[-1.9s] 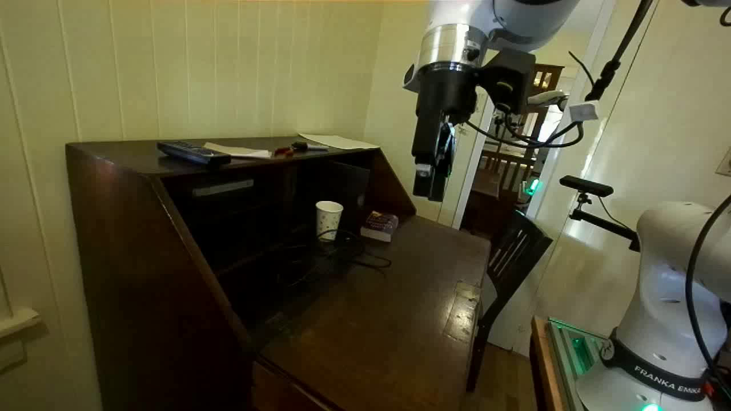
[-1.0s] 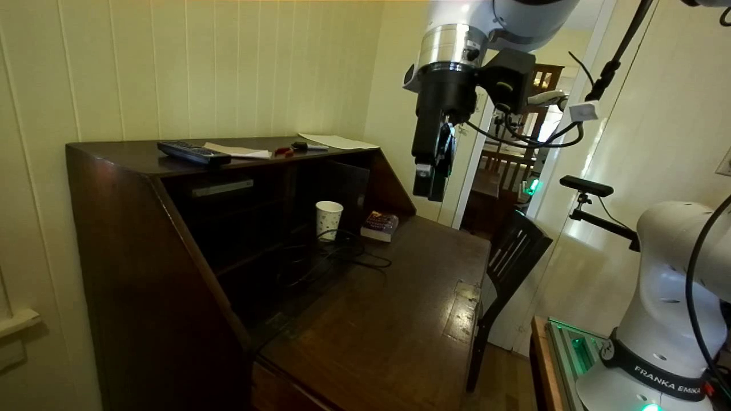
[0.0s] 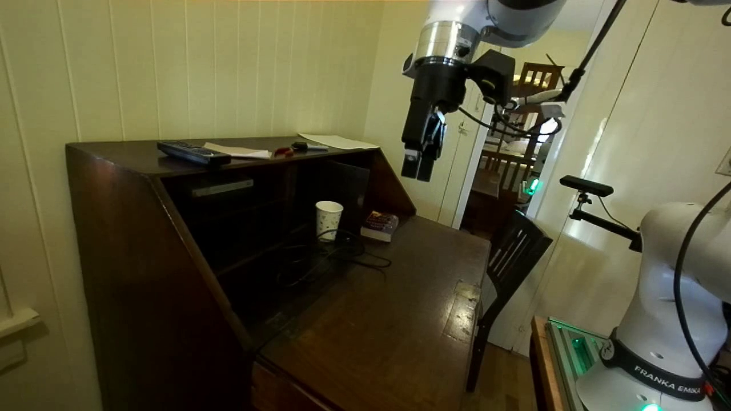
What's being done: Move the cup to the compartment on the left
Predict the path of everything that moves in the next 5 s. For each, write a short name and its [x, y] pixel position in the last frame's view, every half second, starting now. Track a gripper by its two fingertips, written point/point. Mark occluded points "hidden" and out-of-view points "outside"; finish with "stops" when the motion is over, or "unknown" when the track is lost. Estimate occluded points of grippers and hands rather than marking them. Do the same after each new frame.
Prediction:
gripper: [422, 181]/[408, 178] [396, 139]/[383, 140] [367, 121]/[352, 127] [370, 120]/[354, 127] [387, 165]/[377, 178] [372, 199]/[362, 214] [356, 200]/[344, 215] [350, 201]/[340, 217] [343, 197]/[332, 212] [342, 205]/[332, 218] [336, 217]/[333, 223]

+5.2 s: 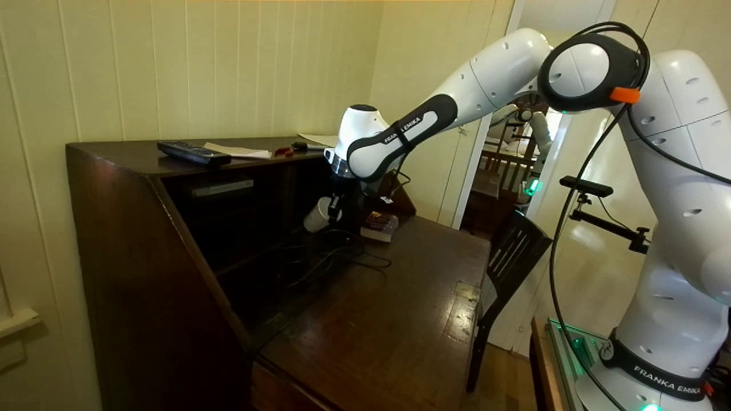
white patterned paper cup: [322, 215] [328, 220] [334, 225] [336, 227] [337, 227] [341, 224] [345, 221] [350, 218] [373, 217] [380, 222] [356, 208]
gripper: [334, 219]/[332, 222] [334, 204]/[328, 214] [356, 193]/[349, 212] [363, 202]/[360, 223] [353, 206]/[352, 227] [338, 212]/[337, 225] [335, 210]/[335, 211] [351, 210]/[350, 211] [373, 206]/[373, 207] [381, 214]/[381, 216] [353, 197]/[353, 199]

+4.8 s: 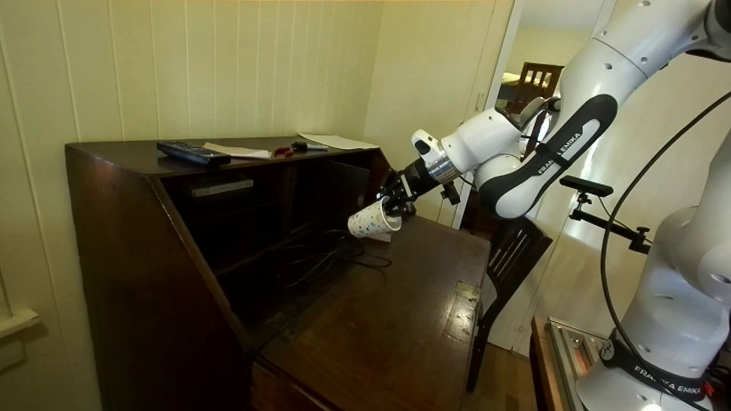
white patterned paper cup: [375, 218] [328, 193] [310, 201] [294, 210] [278, 217] [264, 205] [250, 200] [233, 200] [217, 199] stops
gripper: [372, 208]/[373, 210] [324, 179]/[325, 181] [297, 194]/[298, 196] [282, 223]/[283, 225] [279, 201]/[280, 204] [268, 189]/[269, 191] [251, 175]/[251, 178] [236, 184]/[236, 186] [216, 179]/[217, 182] [209, 181]/[213, 195] [217, 171]/[224, 206]

